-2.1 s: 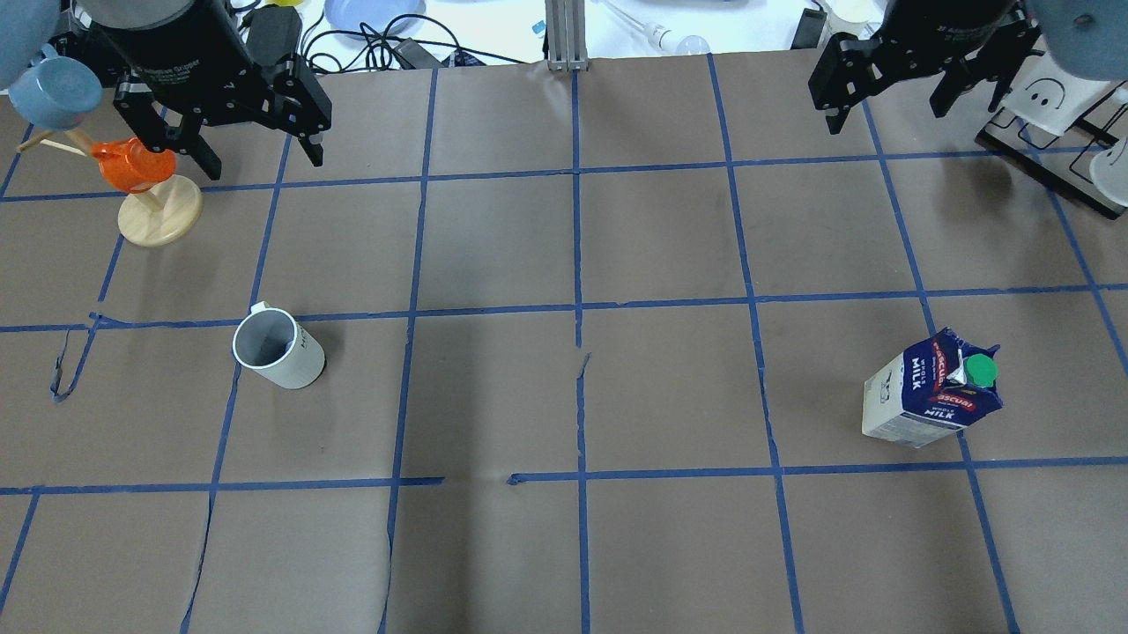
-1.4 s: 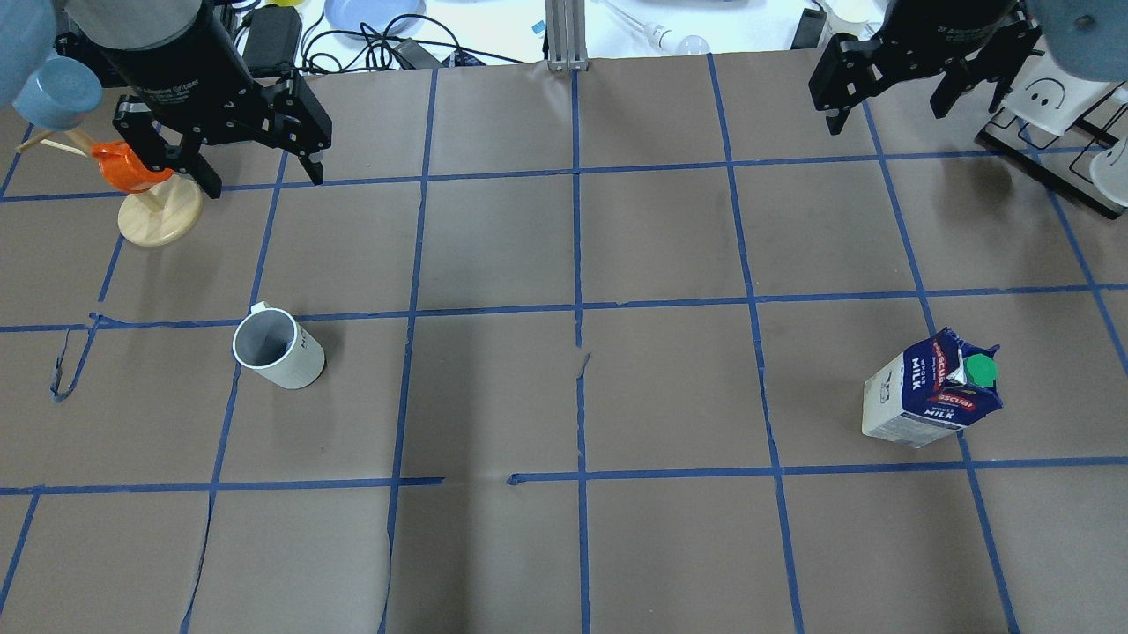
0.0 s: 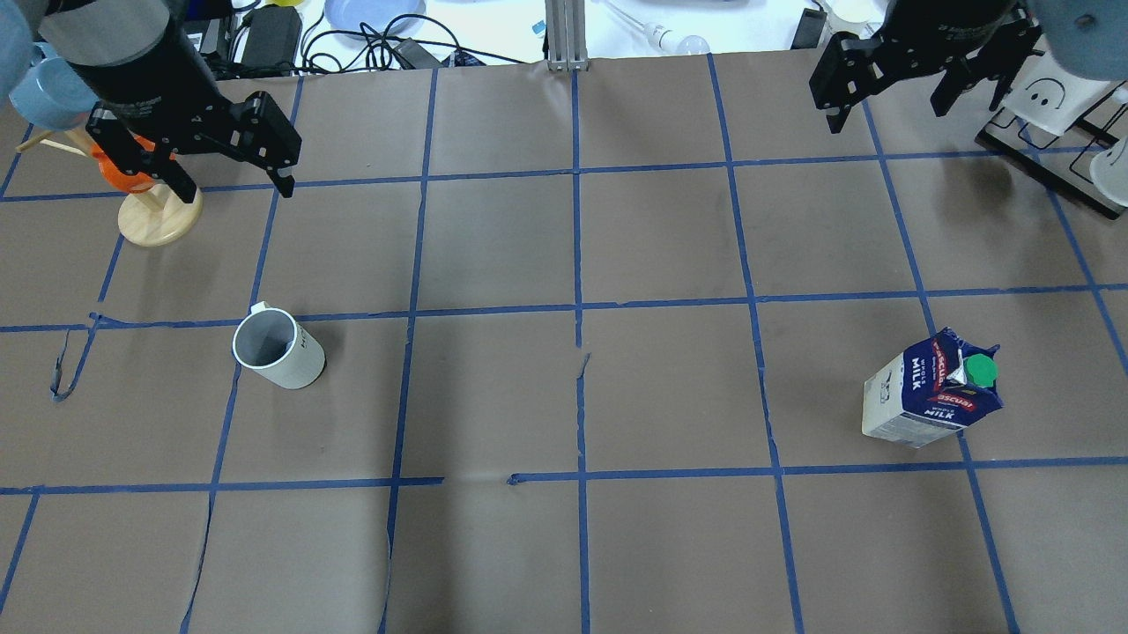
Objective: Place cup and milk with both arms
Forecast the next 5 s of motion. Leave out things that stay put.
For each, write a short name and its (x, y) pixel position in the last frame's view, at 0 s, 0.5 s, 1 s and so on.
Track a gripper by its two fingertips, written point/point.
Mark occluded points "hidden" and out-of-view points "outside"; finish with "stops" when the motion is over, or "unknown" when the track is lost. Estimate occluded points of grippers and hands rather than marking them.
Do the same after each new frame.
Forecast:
white mug: (279, 345) (279, 345) (279, 345) (279, 345) (281, 343) (283, 340) (359, 335) (463, 329) (547, 321) (555, 309) (564, 298)
robot's left gripper: (196, 195)/(287, 189) (176, 267)/(254, 257) (166, 324)/(235, 314) (195, 343)/(256, 333) (217, 354)/(261, 347) (243, 347)/(245, 347) (320, 320)/(323, 319) (453, 324)/(456, 324) (517, 314)/(520, 314) (534, 297)/(537, 296) (528, 299)/(548, 294)
robot's right gripper: (836, 123)/(933, 109) (836, 124)/(933, 109) (837, 125)/(934, 110) (837, 126)/(934, 111) (837, 126)/(933, 111) (836, 126)/(933, 111) (838, 128)/(935, 113) (846, 136)/(943, 123) (918, 166)/(1020, 163) (946, 242)/(1045, 249) (928, 307)/(1018, 320)

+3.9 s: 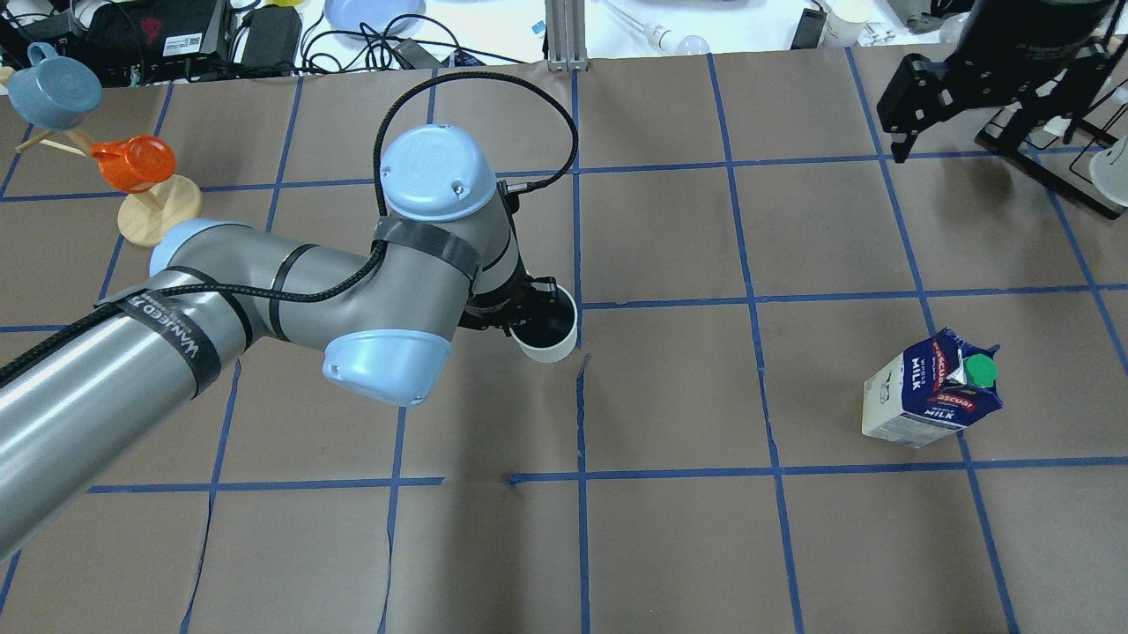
white mug: (545, 324) (553, 312) (562, 300) stops
blue and white milk carton with green cap: (929, 389) (929, 389) (929, 389) (929, 389) (929, 389) (929, 389) (934, 389) (945, 379) (917, 326) (849, 250) (744, 236)
robot's left gripper: (508, 326)/(511, 326) (533, 295)/(536, 294) (532, 301)/(543, 298) (499, 261)/(539, 250) (349, 196)/(415, 187) (270, 182)/(353, 175) (253, 187)/(340, 181) (246, 186)/(334, 179) (222, 193)/(314, 184) stops
robot's right gripper: (899, 155)/(1000, 149) (944, 227)/(1046, 232) (934, 293)/(1027, 305) (927, 340)/(1013, 353) (932, 363)/(1014, 375) (935, 376)/(1009, 387) (941, 376)/(995, 385) (957, 363)/(996, 369) (958, 315)/(996, 319) (861, 223)/(896, 221) (749, 212)/(781, 206)

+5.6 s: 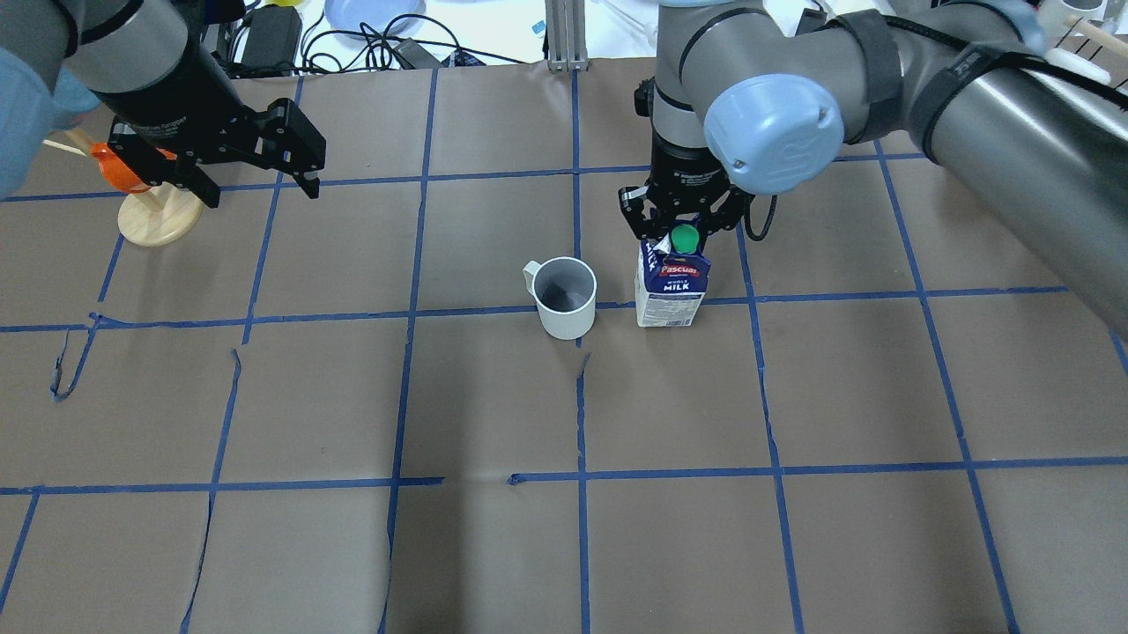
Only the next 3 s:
blue and white milk carton with green cap: (670, 276) (646, 291) stops
robot's right gripper: (666, 250)/(699, 247) (634, 268)/(666, 267) (632, 268)/(666, 267) (618, 249)/(693, 245) (675, 177)/(762, 173) (771, 176)/(864, 165) (786, 180)/(882, 170)

